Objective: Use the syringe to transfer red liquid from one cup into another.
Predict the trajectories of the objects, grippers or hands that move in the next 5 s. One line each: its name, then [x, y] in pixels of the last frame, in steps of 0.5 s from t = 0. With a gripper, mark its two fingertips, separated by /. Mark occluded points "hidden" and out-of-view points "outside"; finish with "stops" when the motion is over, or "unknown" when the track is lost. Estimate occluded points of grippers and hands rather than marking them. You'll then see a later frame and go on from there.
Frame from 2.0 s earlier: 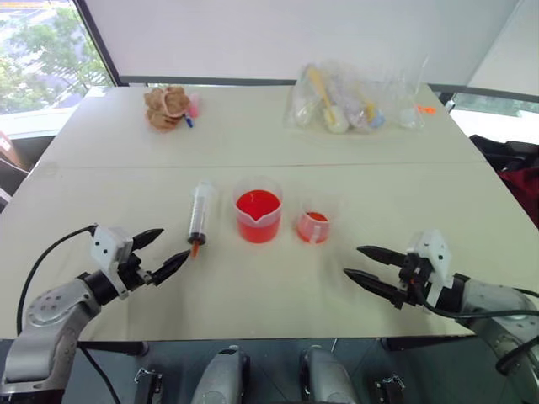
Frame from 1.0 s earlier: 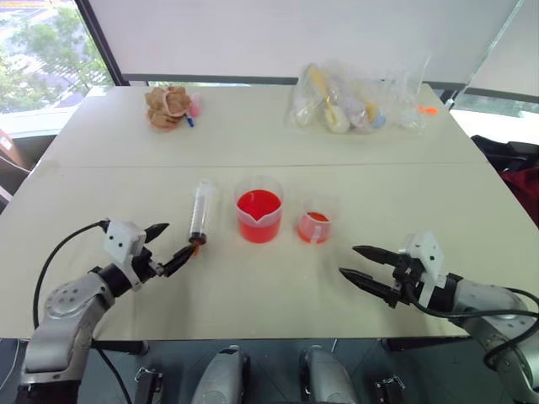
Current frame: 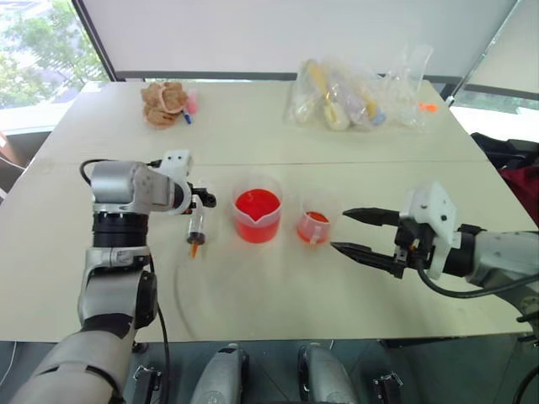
clear syringe with orange tip: [200, 215] [188, 209] [219, 101] [261, 124] [269, 160] [268, 170] [267, 170] [264, 161] [264, 153] [269, 126] [320, 108]
left gripper: [189, 200]/[215, 203] [189, 194]/[204, 195] [210, 71]/[239, 73] [254, 99]/[282, 111] [267, 136]/[293, 150] [263, 149]/[288, 162] [261, 150]/[286, 163] [255, 144]/[281, 155] [255, 138]/[281, 148] [260, 112]/[289, 120] [309, 95]/[342, 104]
right gripper: [342, 213]/[330, 243] [345, 211]/[332, 242] [396, 85]/[367, 117] [366, 44]/[334, 78] [323, 79]/[297, 108] [305, 99]/[284, 124] [286, 115]/[280, 124] [280, 100]/[277, 106] [306, 83]/[293, 98] [383, 69]/[352, 94] [430, 36]/[391, 63]

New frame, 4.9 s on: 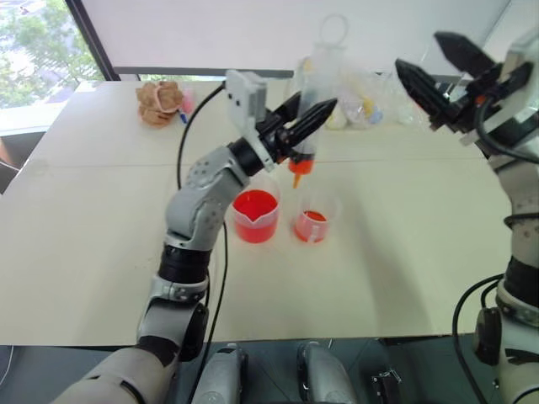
clear syringe with orange tip: [316, 104] [337, 127] [345, 145] [343, 153] [342, 154] [340, 155] [342, 157] [345, 136] [288, 98] [216, 156] [199, 211]
left gripper: [304, 90]/[338, 99] [329, 113]/[361, 124] [337, 133]/[367, 145] [335, 142]/[363, 154] [333, 142]/[362, 154] [332, 143]/[360, 155] [335, 141]/[364, 152] [337, 116]/[370, 127] [283, 76]/[310, 80] [216, 133]/[235, 137] [195, 192]/[218, 195]
right gripper: [435, 34]/[396, 61] [410, 43]/[372, 74] [400, 51]/[363, 83] [395, 63]/[364, 91] [382, 78]/[364, 96] [369, 93]/[365, 100] [366, 101]/[362, 107] [382, 109]/[366, 124] [400, 105]/[379, 126] [343, 156]/[333, 183] [301, 197]/[296, 228]

